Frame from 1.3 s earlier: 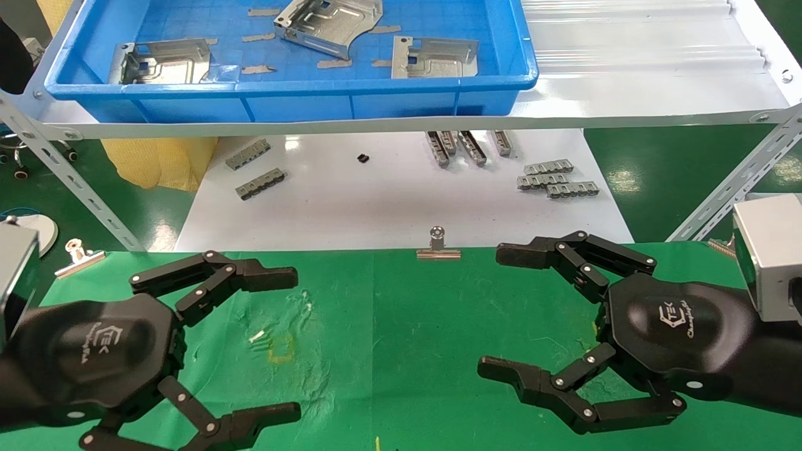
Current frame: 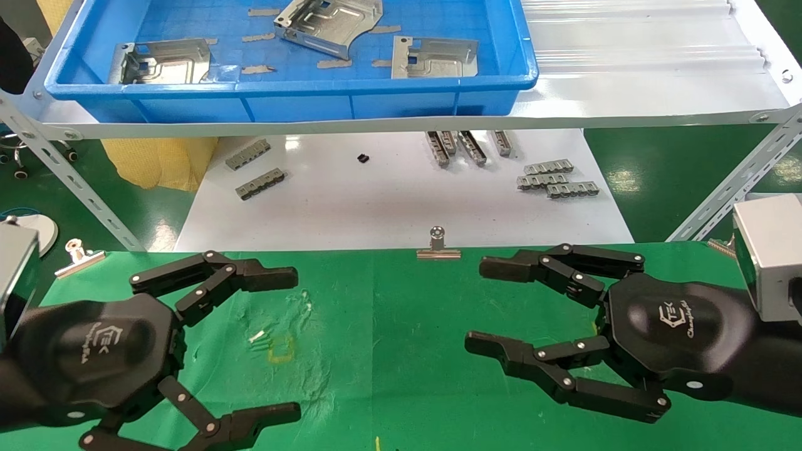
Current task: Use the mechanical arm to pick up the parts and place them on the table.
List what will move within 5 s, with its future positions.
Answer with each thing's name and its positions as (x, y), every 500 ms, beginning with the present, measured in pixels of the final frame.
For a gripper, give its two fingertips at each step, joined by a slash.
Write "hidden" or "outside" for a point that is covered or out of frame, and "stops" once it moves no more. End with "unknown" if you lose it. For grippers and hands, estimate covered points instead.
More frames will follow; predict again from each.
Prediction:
stamped metal plate with curved cutout: (330, 21) (330, 21) (330, 21) (330, 21) (330, 21) (330, 21) (330, 21) (321, 0) (297, 15) (268, 271) (279, 328)
robot's left gripper: (296, 394)/(293, 284) (296, 385)/(291, 275) (316, 129)/(283, 69) outside (330, 10)/outside (327, 7)/outside outside outside outside (278, 197)/(277, 187) (288, 281)/(288, 273)
robot's right gripper: (476, 342)/(484, 262) (468, 316)/(472, 281) (468, 302)/(469, 294) (468, 300)/(469, 295) (468, 301)/(469, 294) (468, 311)/(471, 285) (474, 338)/(481, 265) (484, 358)/(493, 252) stops

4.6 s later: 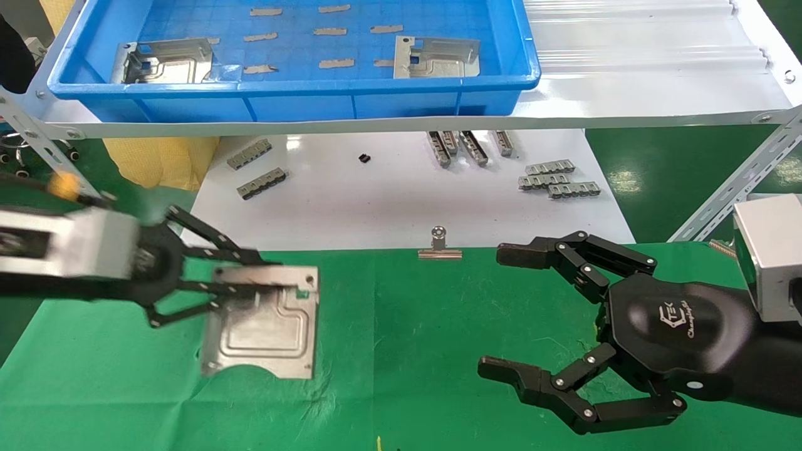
stamped metal plate with curved cutout: (262, 322) (283, 330) (269, 313) (266, 338) (272, 331) stops
robot's left gripper: (280, 229)/(280, 219) (287, 283)/(287, 275) (275, 289)/(275, 281) (275, 311)/(275, 303) (280, 305)/(279, 290) (281, 320)/(277, 284) (288, 321)/(280, 268) (300, 311)/(287, 251) (302, 313)/(289, 244) (299, 351)/(290, 260) (296, 412)/(295, 294)

